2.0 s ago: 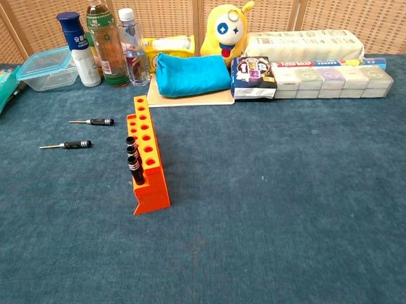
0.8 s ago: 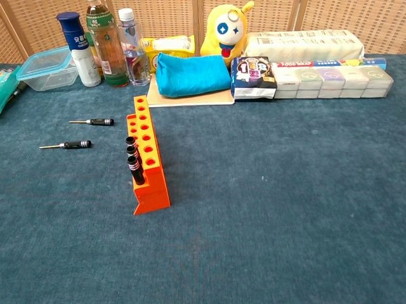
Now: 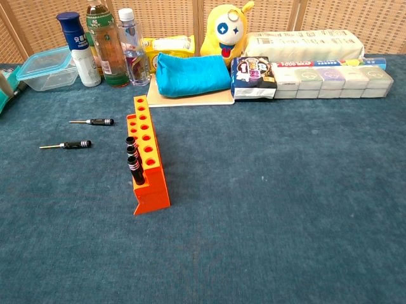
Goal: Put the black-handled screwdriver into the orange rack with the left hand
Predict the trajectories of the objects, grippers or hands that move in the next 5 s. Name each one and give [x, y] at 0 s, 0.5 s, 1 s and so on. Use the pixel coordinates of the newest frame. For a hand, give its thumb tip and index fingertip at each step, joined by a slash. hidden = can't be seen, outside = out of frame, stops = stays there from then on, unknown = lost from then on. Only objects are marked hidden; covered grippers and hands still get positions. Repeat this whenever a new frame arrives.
five-fingered robot hand: [0, 120]/[12, 96] [34, 144]/[52, 122] [52, 141]/[68, 122] [66, 142]/[81, 126] [74, 147]/[87, 130] [80, 149]/[91, 133] [80, 149]/[92, 135] [80, 147]/[90, 136] [81, 147]/[91, 138] [82, 149]/[91, 140] [81, 149]/[90, 141]

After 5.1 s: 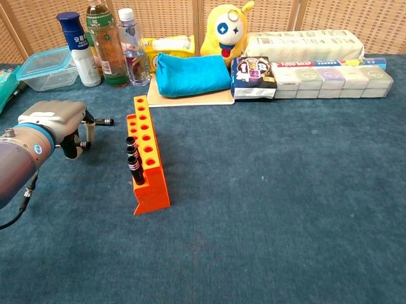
black-handled screwdriver: [67, 145] [68, 143] [68, 136] [56, 119] [49, 96] [69, 82] [96, 94] [114, 113] [120, 121] [122, 124] [124, 129]
five-fingered robot hand: [81, 149]/[90, 142] [81, 148]/[89, 144] [75, 139]/[84, 137] [50, 112]/[61, 108] [33, 84]/[46, 79] [50, 69]/[64, 62] [78, 79]/[93, 73] [98, 99]/[112, 95] [105, 108]/[119, 104] [107, 111]/[120, 107] [111, 116]/[123, 112]

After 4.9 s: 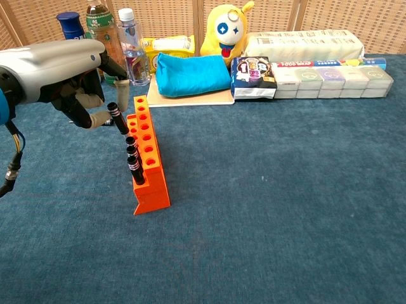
black-handled screwdriver: [124, 127] [125, 134] [127, 134] [129, 139] [131, 146] [135, 149] stops
five-fingered robot hand: [110, 115]/[122, 111] [111, 120]/[123, 117] [115, 120]/[128, 117] [118, 125]/[130, 122] [120, 133]/[132, 130] [122, 130]/[140, 115] [121, 124]/[142, 101] [121, 120]/[142, 94] [124, 122]/[145, 95] [126, 126]/[150, 99] [126, 120]/[149, 92]

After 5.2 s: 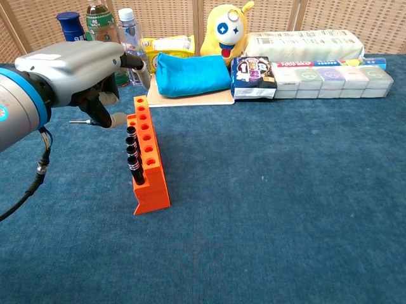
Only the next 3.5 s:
five-fingered robot hand: [126, 117]/[148, 88] [135, 127]/[157, 99] [134, 126]/[154, 100] [135, 127]/[156, 100] [134, 123]/[155, 95] [119, 110]/[142, 80] [98, 96]/[124, 64] outside

